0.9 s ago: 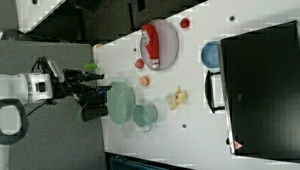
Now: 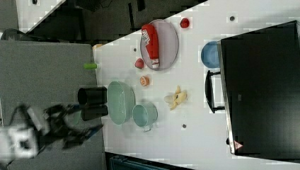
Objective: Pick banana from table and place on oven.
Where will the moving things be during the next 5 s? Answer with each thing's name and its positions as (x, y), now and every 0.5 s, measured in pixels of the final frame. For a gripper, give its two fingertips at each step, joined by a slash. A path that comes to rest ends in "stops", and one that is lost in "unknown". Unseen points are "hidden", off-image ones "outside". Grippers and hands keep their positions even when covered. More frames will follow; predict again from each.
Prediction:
plush peeled banana: (177, 98) (177, 98) (177, 98) (176, 99) (176, 100) (175, 101) (136, 97) (107, 92) (181, 90) (208, 90) (225, 91)
black robot gripper: (81, 108)/(103, 125) (138, 98)/(152, 114) (161, 93)/(173, 107) (167, 93)/(178, 105) (169, 97)/(177, 105) (170, 100)/(177, 105) (131, 96)/(139, 101) (101, 91)/(109, 97) (176, 88)/(185, 96) (183, 87)/(194, 97) (176, 86)/(191, 100)

